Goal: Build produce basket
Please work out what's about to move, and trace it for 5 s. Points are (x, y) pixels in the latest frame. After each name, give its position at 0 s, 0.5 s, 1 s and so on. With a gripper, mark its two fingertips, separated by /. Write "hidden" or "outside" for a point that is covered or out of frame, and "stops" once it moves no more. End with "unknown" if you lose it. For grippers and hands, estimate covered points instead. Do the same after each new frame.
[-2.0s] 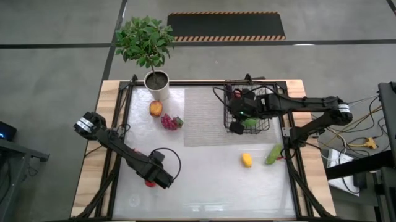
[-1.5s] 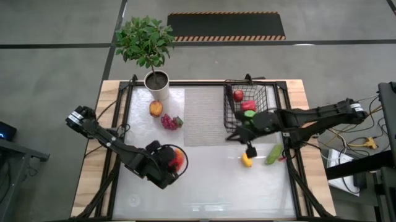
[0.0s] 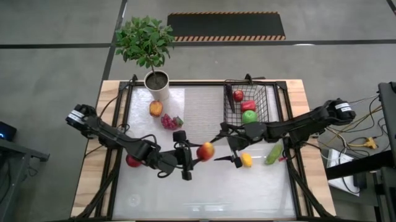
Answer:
red-yellow mango: (205, 152) (207, 151) (209, 150) (210, 149) (218, 133) (228, 122) (238, 112) (237, 116) (235, 119) stops
robot's left gripper: (203, 147)/(204, 157) (206, 143)/(208, 153) (207, 142)/(209, 154) (206, 139)/(208, 154) (202, 137)/(203, 151) (192, 131)/(194, 145) (185, 125)/(188, 139) (182, 124)/(185, 137) stops
robot's right gripper: (214, 159)/(208, 144) (213, 159)/(208, 144) (212, 157)/(208, 145) (212, 155)/(209, 144) (217, 142)/(217, 131) (230, 114)/(236, 106) (236, 115)/(243, 111) (233, 121)/(240, 117) (229, 122)/(238, 117) (226, 114)/(234, 109) (230, 130)/(237, 124)

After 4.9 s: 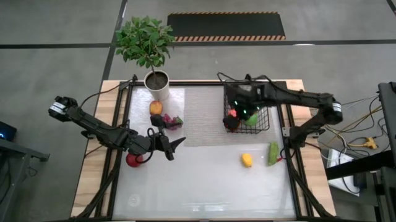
robot's right gripper: (229, 124)/(236, 118) (234, 152)/(242, 145) (245, 163)/(254, 155) (243, 166)/(253, 158) (245, 165)/(254, 157) (245, 163)/(250, 160) (236, 166)/(241, 162) (221, 147)/(224, 142) (230, 124)/(234, 119) (243, 114)/(241, 108) (240, 106)/(238, 101)

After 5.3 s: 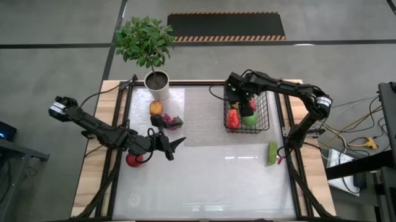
robot's left gripper: (182, 123)/(186, 136) (182, 123)/(186, 136) (182, 123)/(186, 136) (182, 123)/(186, 136) (182, 123)/(186, 136) (182, 123)/(186, 136) (184, 129)/(189, 141) (176, 129)/(180, 140) (173, 122)/(175, 133) (174, 119)/(176, 130) (175, 122)/(176, 128)
robot's right gripper: (240, 106)/(239, 100) (238, 106)/(237, 101) (238, 108)/(237, 102) (238, 108)/(237, 99) (237, 104)/(237, 95) (229, 127)/(229, 120) (227, 146)/(227, 141) (230, 151)/(229, 147) stops

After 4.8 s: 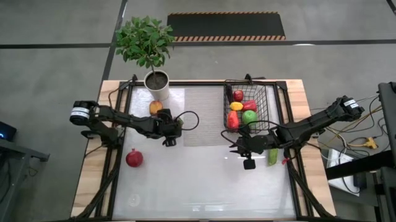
purple grape bunch: (171, 122) (172, 122) (174, 121) (180, 120) (190, 125) (198, 129) (198, 130) (197, 132) (196, 134) (197, 134) (202, 129)
robot's left gripper: (174, 121)/(176, 130) (177, 123)/(177, 126) (178, 122)/(179, 125) (181, 122)/(181, 122) (192, 126)/(192, 127) (195, 129)/(195, 130) (195, 130)/(196, 130) (196, 131)/(196, 132) (195, 132)/(195, 132) (194, 129)/(196, 135) (191, 124)/(193, 132)
robot's right gripper: (230, 151)/(230, 149) (230, 151)/(230, 149) (230, 151)/(230, 149) (228, 153)/(228, 150) (222, 151)/(222, 144) (214, 138)/(217, 127) (203, 131)/(206, 123) (198, 130)/(199, 125) (198, 130)/(198, 129) (198, 130)/(199, 129) (201, 127)/(201, 126)

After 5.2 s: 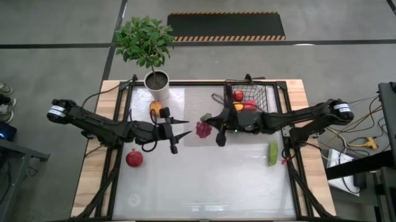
purple grape bunch: (204, 126) (235, 97) (243, 94) (247, 96) stops
robot's left gripper: (190, 122)/(191, 130) (189, 122)/(191, 130) (189, 122)/(191, 130) (189, 123)/(190, 131) (189, 123)/(190, 131) (189, 123)/(190, 131) (188, 123)/(190, 131) (186, 125)/(188, 132) (169, 116)/(175, 120) (159, 117)/(165, 118) (157, 114)/(163, 116)
robot's right gripper: (206, 120)/(206, 120) (235, 92)/(236, 92) (246, 86)/(246, 86) (246, 88)/(247, 88) (249, 88)/(250, 88) (249, 89)/(254, 87) (247, 88)/(254, 84) (240, 103)/(244, 99) (235, 123)/(238, 119) (235, 129)/(237, 124) (235, 129)/(237, 124)

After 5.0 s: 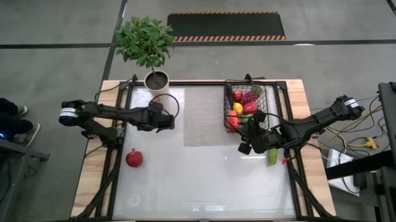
red-yellow apple: (156, 109) hidden hidden hidden hidden (184, 126) (200, 135) (209, 139) (214, 139) (218, 139) (219, 140)
robot's left gripper: (157, 114)/(163, 116) (151, 109)/(164, 112) (150, 107)/(163, 109) (151, 107)/(162, 110) (155, 111)/(165, 114) (179, 121)/(185, 131) (197, 129)/(200, 142) (205, 133)/(207, 147) (209, 134)/(212, 148) (216, 133)/(219, 147) (216, 132)/(219, 146)
robot's right gripper: (235, 129)/(237, 124) (235, 129)/(237, 124) (235, 130)/(237, 124) (235, 130)/(237, 124) (235, 130)/(237, 125) (229, 134)/(232, 125) (221, 146)/(223, 130) stops

